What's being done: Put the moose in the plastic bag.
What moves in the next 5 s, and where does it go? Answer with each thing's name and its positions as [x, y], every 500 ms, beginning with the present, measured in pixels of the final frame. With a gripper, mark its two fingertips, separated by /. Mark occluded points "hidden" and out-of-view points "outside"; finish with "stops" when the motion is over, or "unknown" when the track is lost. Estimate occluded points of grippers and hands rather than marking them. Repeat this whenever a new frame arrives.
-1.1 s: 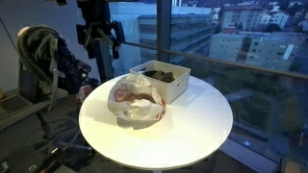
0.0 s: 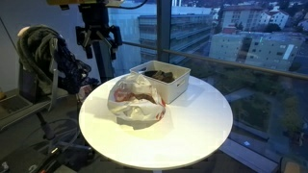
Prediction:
brown plush moose: [162, 78] [162, 78] [162, 78] [162, 78] [162, 78] [162, 78] [162, 79] [163, 79] [161, 74] [155, 60] [148, 56]
gripper: [114, 59]/[92, 59] [127, 62]/[109, 61] [138, 62]/[124, 61] [154, 64]/[141, 63] [166, 73]/[155, 71] [164, 80]/[153, 77] [164, 83]/[153, 81] [161, 79]/[157, 79] [154, 69]/[153, 69] [147, 51]/[146, 51] [139, 36]/[138, 36]

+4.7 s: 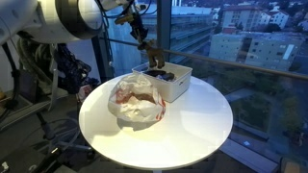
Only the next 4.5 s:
brown plush moose: [153, 53] [146, 57] [140, 61] [135, 66] [135, 78] [135, 91] [136, 99] stops
gripper: [145, 45]/[144, 45] [136, 34]/[136, 34] [130, 40]/[130, 40] [132, 52]/[131, 52] [131, 63]/[131, 63] [135, 76]/[135, 76] [136, 89]/[136, 88] [147, 94]/[145, 90] [156, 78]/[152, 73] [158, 57]/[152, 53]

